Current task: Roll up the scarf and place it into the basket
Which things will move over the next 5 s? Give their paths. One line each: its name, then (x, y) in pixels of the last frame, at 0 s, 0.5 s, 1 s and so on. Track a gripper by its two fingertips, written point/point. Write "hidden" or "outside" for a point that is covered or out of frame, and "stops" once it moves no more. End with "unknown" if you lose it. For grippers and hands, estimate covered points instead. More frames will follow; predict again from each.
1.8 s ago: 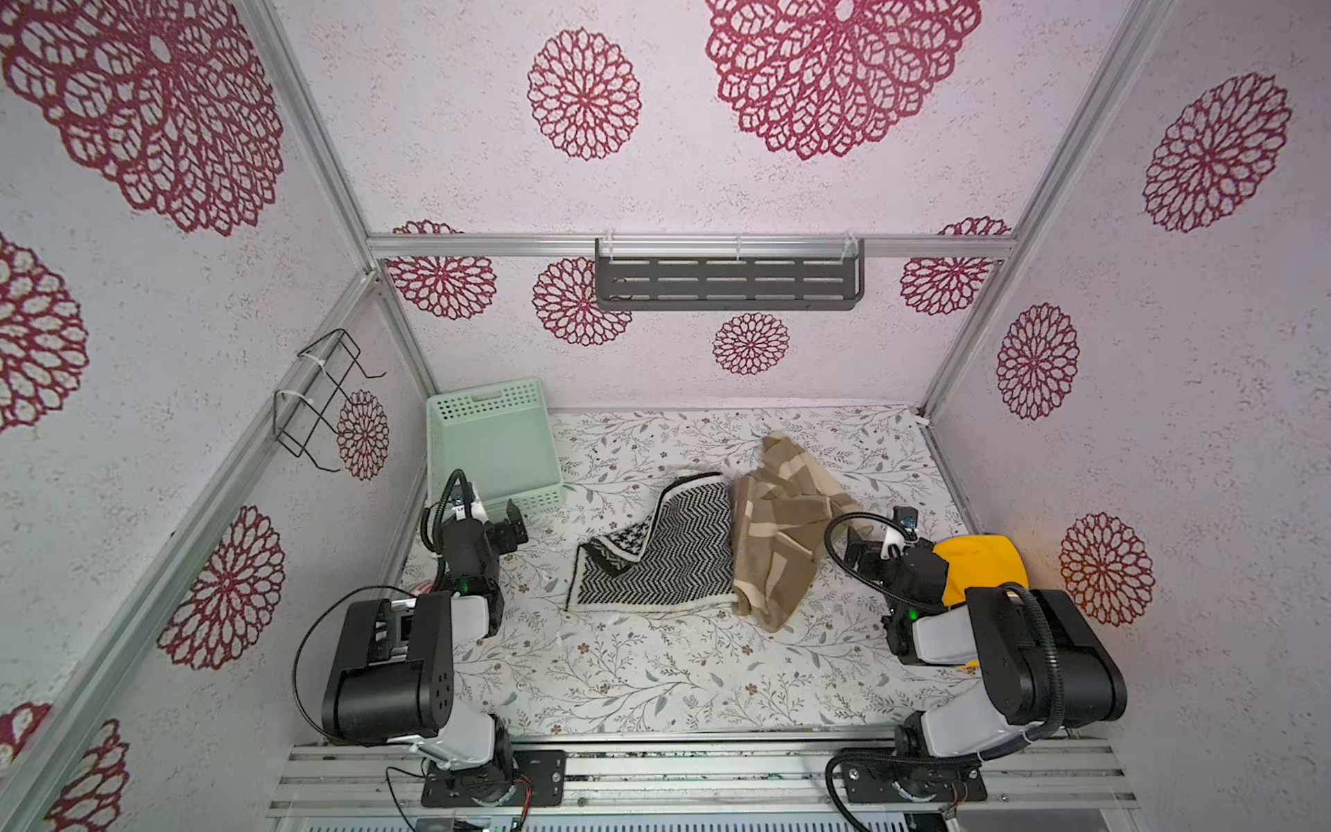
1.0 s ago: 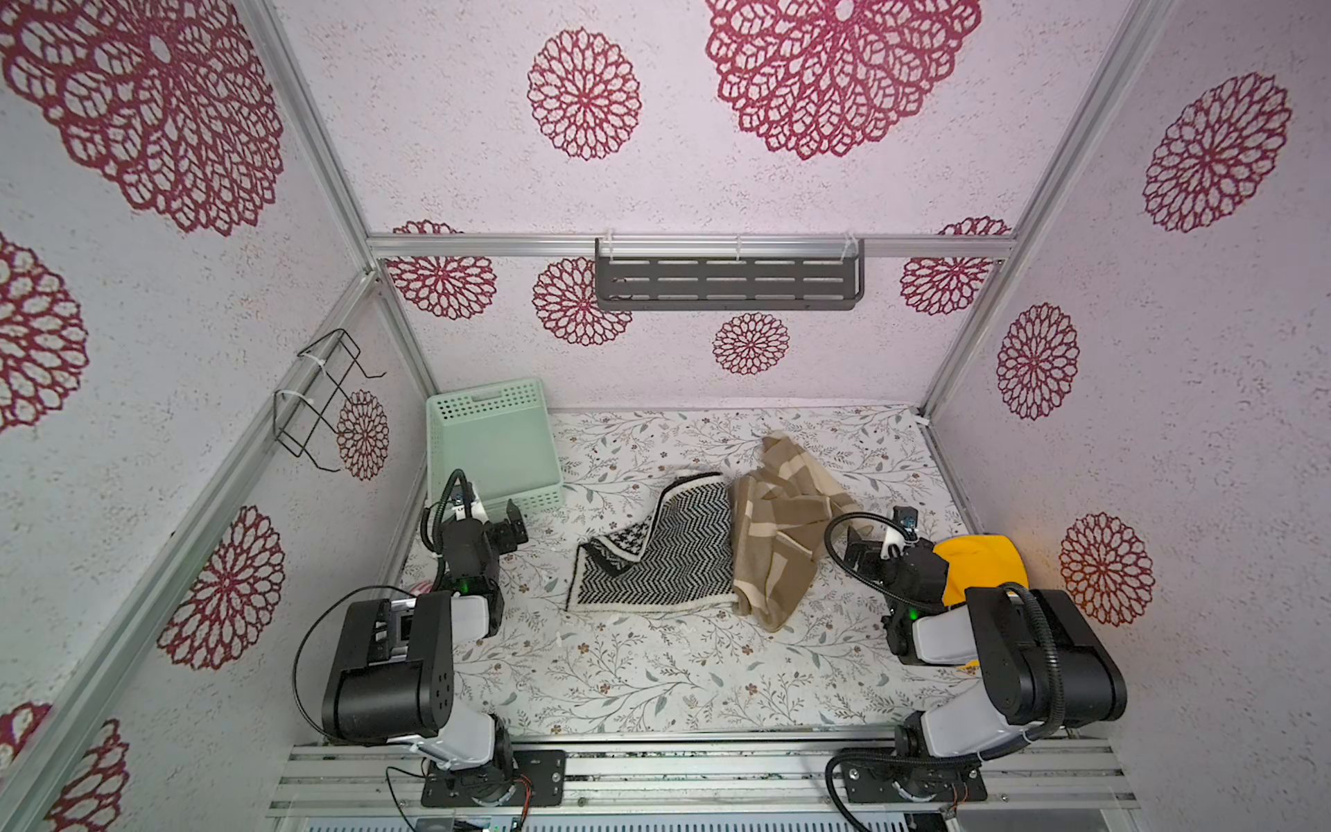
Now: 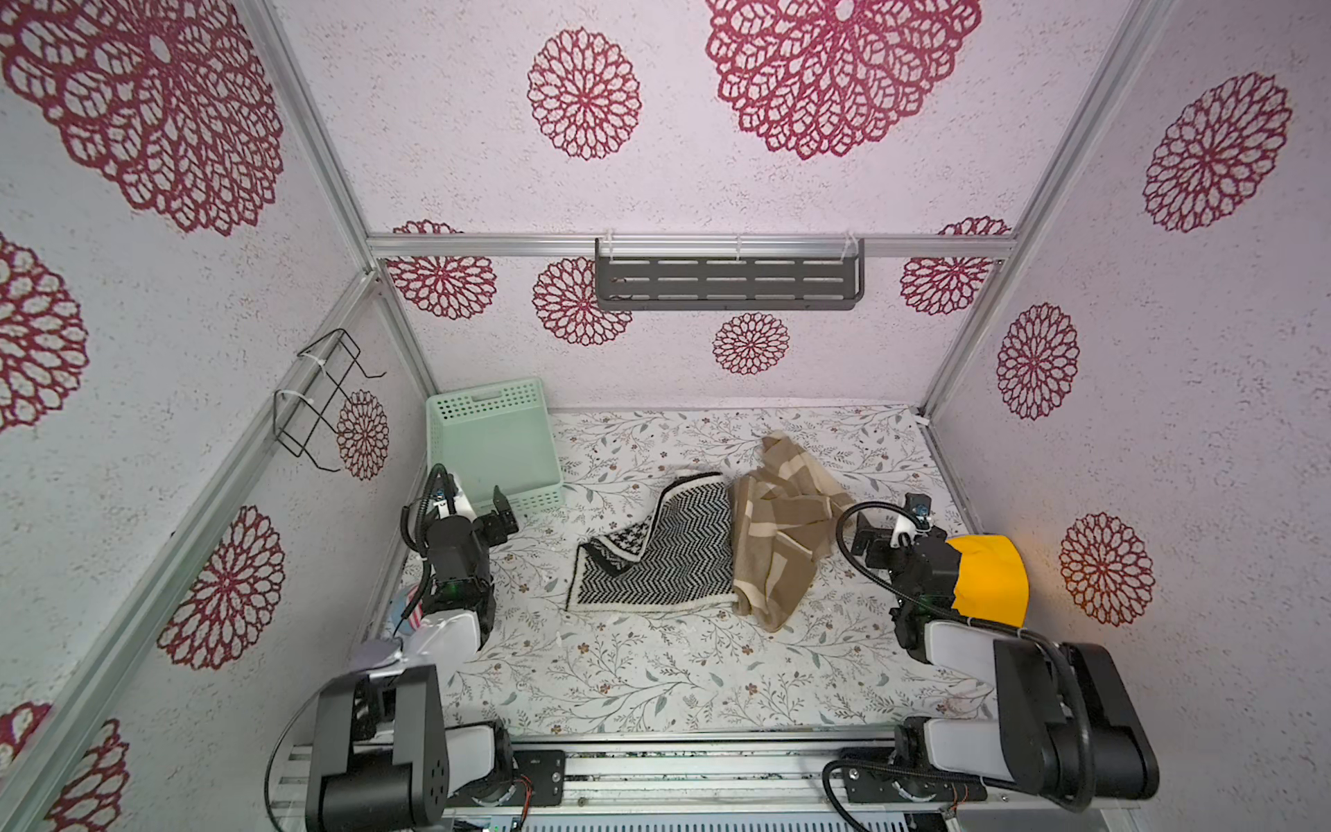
black-and-white zigzag scarf: (665, 551) (665, 551) (665, 551) (665, 550) (663, 535) (634, 463) (624, 432) stops
robot's left gripper: (443, 506)/(496, 491) (545, 482)/(596, 475) (647, 506)/(692, 508) (677, 526)/(707, 528) (683, 505)/(687, 505) (624, 410)/(628, 409) (621, 430)/(656, 426) (626, 432)/(675, 430) (633, 482)/(681, 478) (618, 475)/(668, 468) (506, 488)/(554, 455)
robot's right gripper: (860, 515)/(914, 519) (890, 499)/(947, 516) (865, 515)/(914, 538) (802, 542)/(843, 564) (784, 572)/(790, 575) (822, 566)/(824, 567) (817, 578)/(828, 584) (817, 565)/(848, 582) (819, 577)/(848, 596) (804, 541)/(806, 542) (657, 539)/(658, 539)

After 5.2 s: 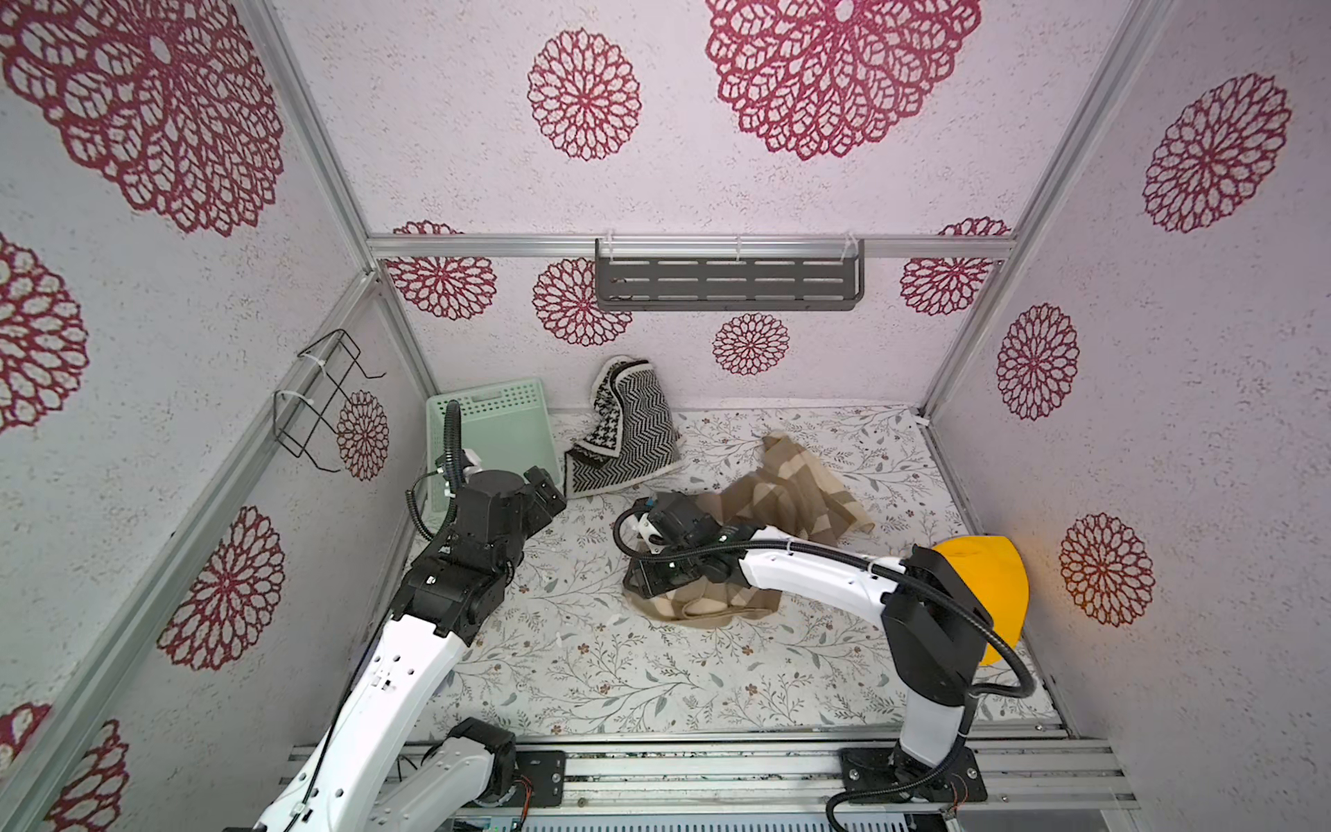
robot's left gripper: (500, 509)/(547, 474) (591, 542)/(633, 524) (697, 549)/(725, 551) (692, 554)/(703, 555) (684, 570)/(684, 570) (650, 595)/(664, 593) (693, 552)/(709, 551) (693, 557)/(704, 555) (679, 567)/(680, 567) (635, 623)/(635, 623) (590, 630)/(630, 611)
robot's right gripper: (626, 582)/(645, 576) (707, 527)/(734, 525) (819, 528)/(850, 539) (822, 526)/(852, 538) (822, 524)/(852, 536) (822, 520)/(855, 532) (817, 521)/(868, 538) (821, 520)/(871, 537) stops

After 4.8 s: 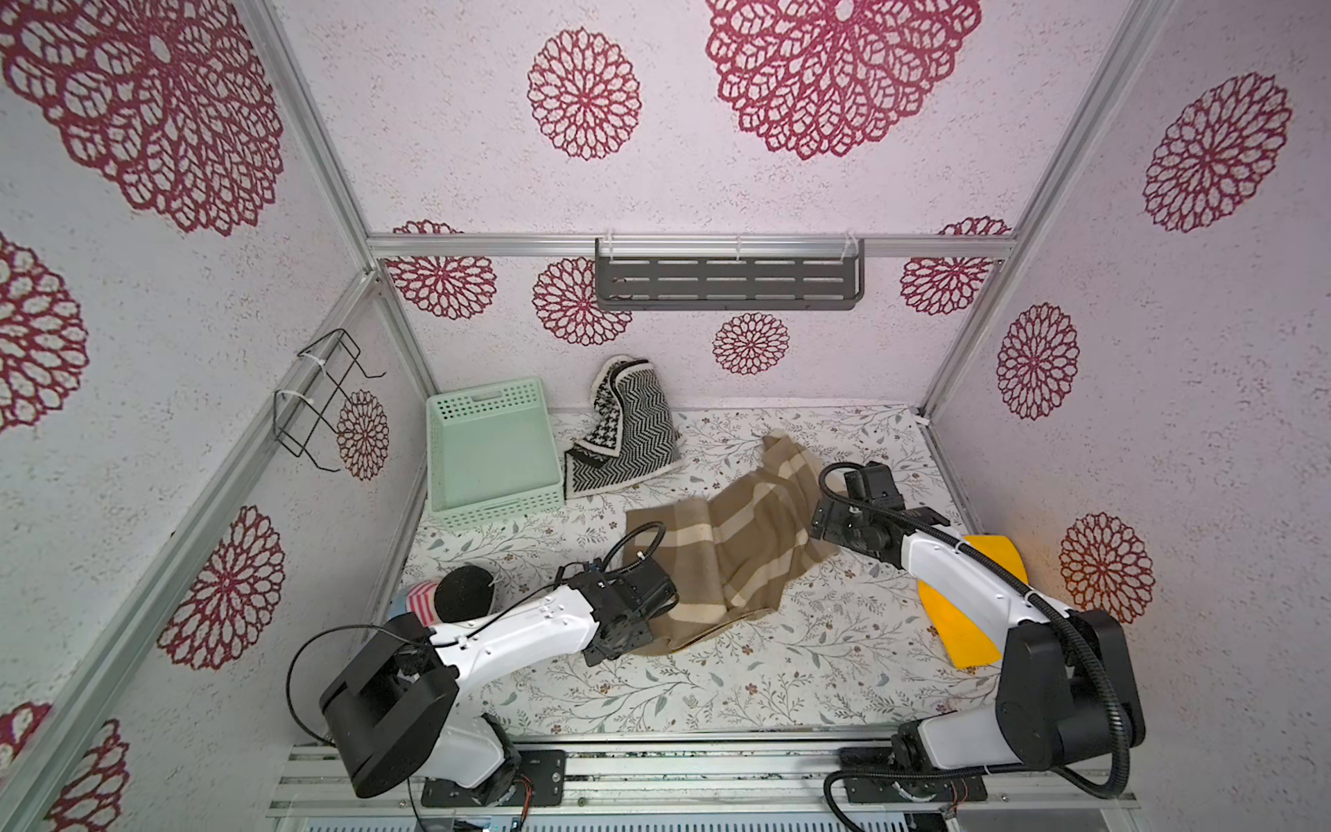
brown plaid scarf: (734, 549) (734, 549) (734, 549) (731, 551) (700, 546) (681, 543) (693, 523) (700, 525) (697, 543) (695, 562) (700, 559)
robot's left gripper: (601, 647)/(634, 634) (603, 604)/(647, 587) (611, 619)/(646, 609) (625, 618)/(626, 617) (554, 626)/(556, 625) (509, 599)/(510, 598) (477, 546)/(479, 545) (466, 455)/(468, 454) (489, 599)/(491, 598) (509, 618)/(510, 617) (516, 614)/(518, 613)
robot's right gripper: (818, 521)/(868, 538) (840, 504)/(893, 521) (855, 504)/(907, 523) (848, 521)/(880, 533) (843, 515)/(875, 528) (845, 512)/(879, 525) (856, 516)/(865, 520) (906, 441)/(908, 442) (894, 522)/(917, 534) (889, 496)/(925, 515) (896, 500)/(897, 501)

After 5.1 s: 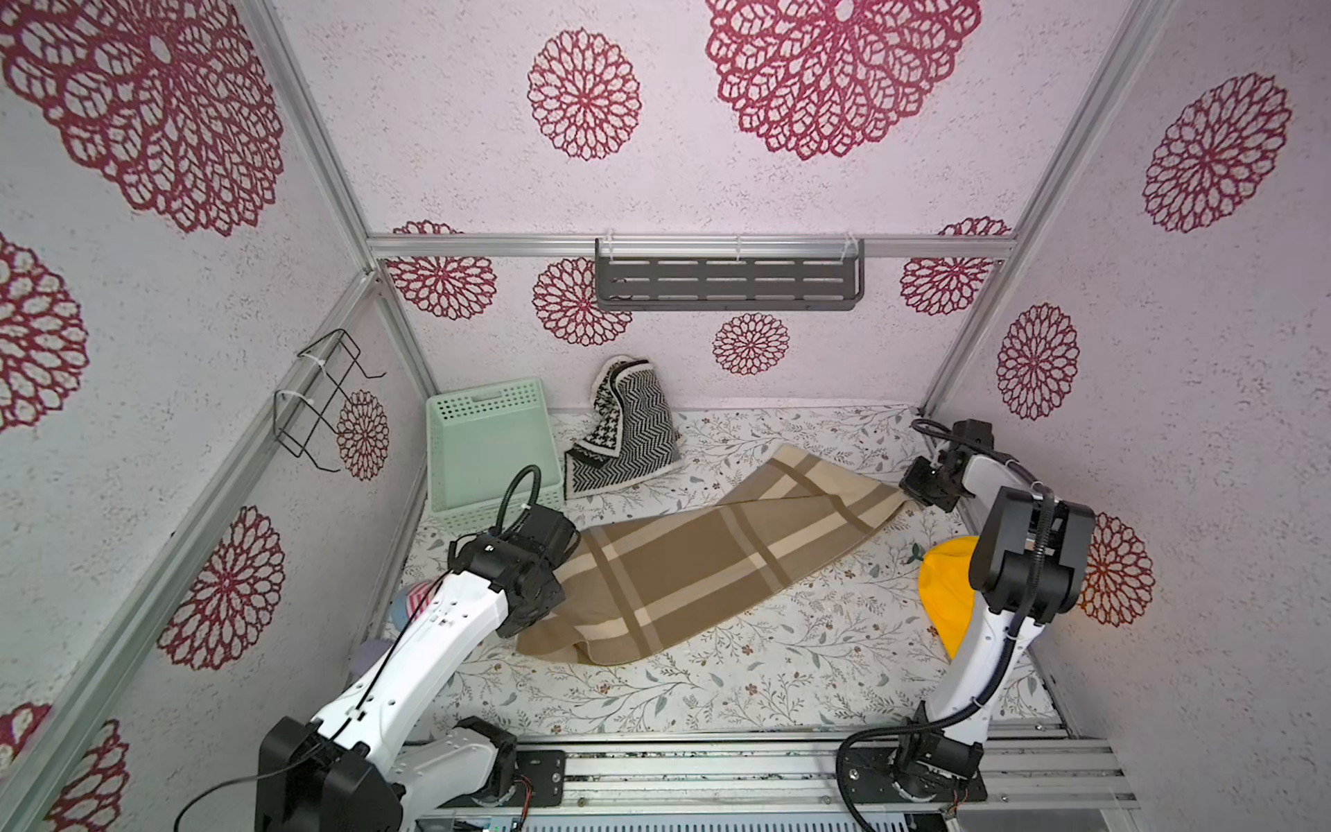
robot's left gripper: (529, 611)/(530, 610) (541, 626)/(571, 611) (555, 603)/(588, 584) (518, 578)/(560, 537) (533, 567)/(569, 535) (664, 463)/(694, 455) (692, 486)/(725, 489) (709, 487)/(741, 495) (718, 494)/(730, 497) (708, 473)/(709, 473) (652, 436)/(653, 436)
robot's right gripper: (910, 489)/(912, 490) (971, 485)/(973, 486) (930, 479)/(931, 480) (733, 490)/(734, 490) (661, 578)/(686, 570) (788, 535)/(818, 540) (815, 564)/(851, 578) (815, 565)/(852, 580) (814, 568)/(849, 583) (826, 569)/(841, 576) (840, 570)/(841, 571)

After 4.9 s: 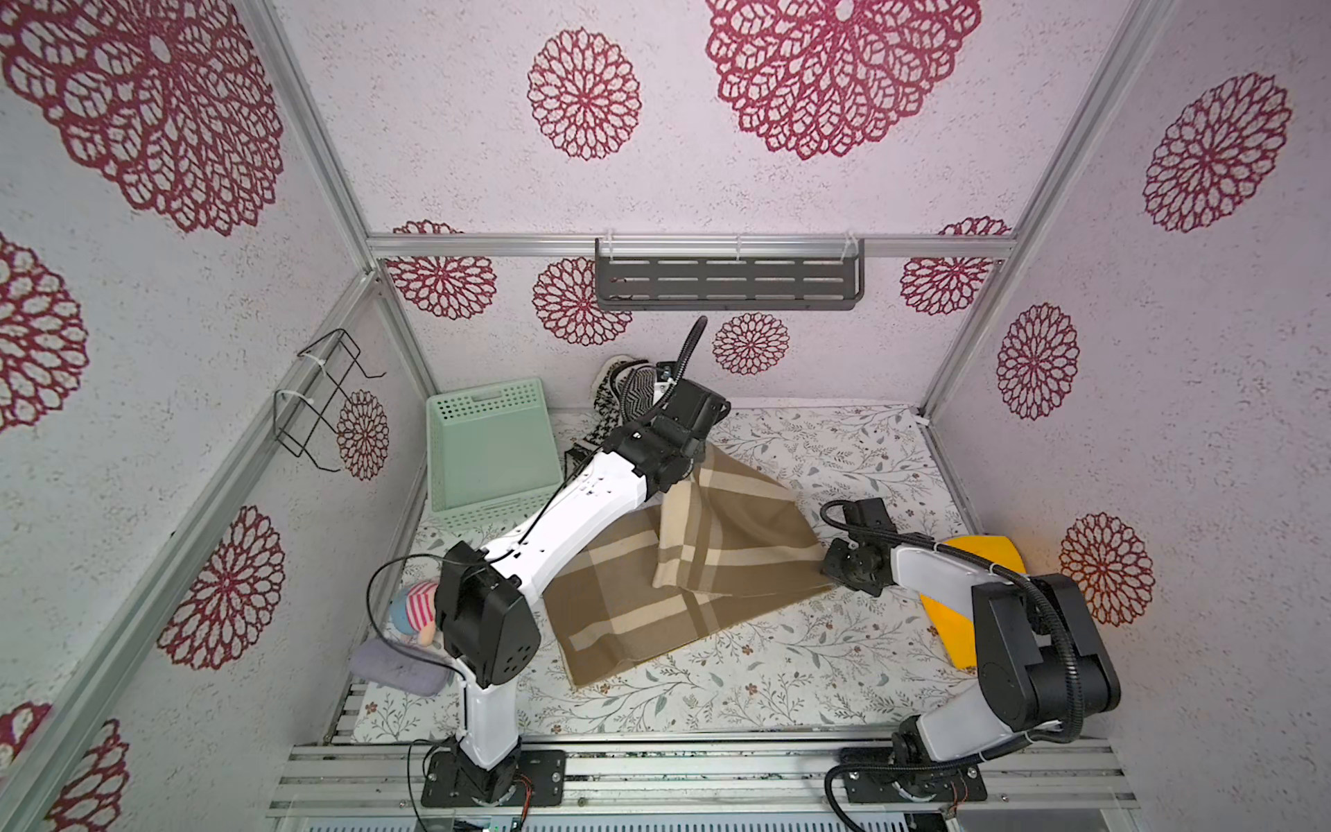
brown plaid scarf: (682, 564) (671, 569) (661, 568) (657, 568) (657, 575) (655, 581) stops
robot's left gripper: (667, 430)/(668, 429) (619, 468)/(620, 467) (657, 424)/(659, 424) (668, 426)/(670, 426) (669, 449)/(670, 449) (576, 486)/(577, 485) stops
robot's right gripper: (838, 572)/(840, 573) (807, 553)/(830, 560) (777, 547)/(810, 550) (758, 518)/(789, 519) (730, 488)/(758, 490) (722, 488)/(748, 491) (658, 552)/(682, 543) (580, 593)/(597, 583) (589, 591)/(615, 576) (548, 616)/(572, 596) (560, 609)/(582, 590)

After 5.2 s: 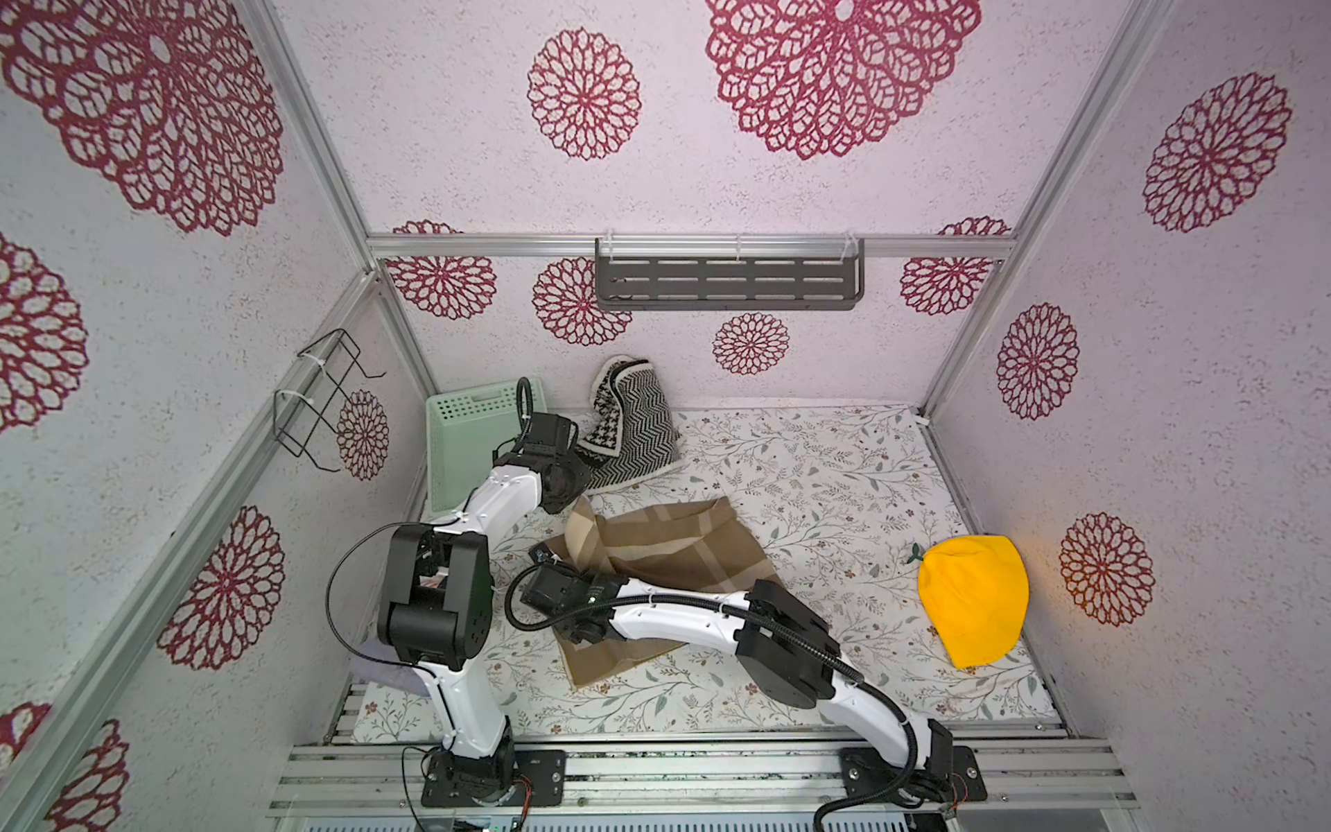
brown plaid scarf: (649, 584) (649, 584) (656, 576) (691, 545) (740, 539) (774, 543) (778, 516) (799, 518) (788, 524) (751, 543) (709, 562)
robot's left gripper: (575, 487)/(576, 486) (575, 487)/(576, 486) (576, 472)/(576, 472) (649, 359)/(650, 359) (773, 351)/(774, 350) (799, 353)/(800, 353) (781, 294)/(781, 294) (783, 291)/(784, 291) (814, 307)/(815, 307) (744, 338)/(745, 338) (690, 382)/(690, 382)
robot's right gripper: (561, 601)/(584, 583) (567, 600)/(576, 594) (591, 579)/(593, 577) (770, 487)/(773, 487) (958, 475)/(961, 476) (1044, 476)/(1047, 477) (1040, 472)/(1043, 474) (1095, 484)/(1098, 486) (1012, 473)/(1015, 474) (876, 483)/(878, 483) (751, 557)/(752, 556)

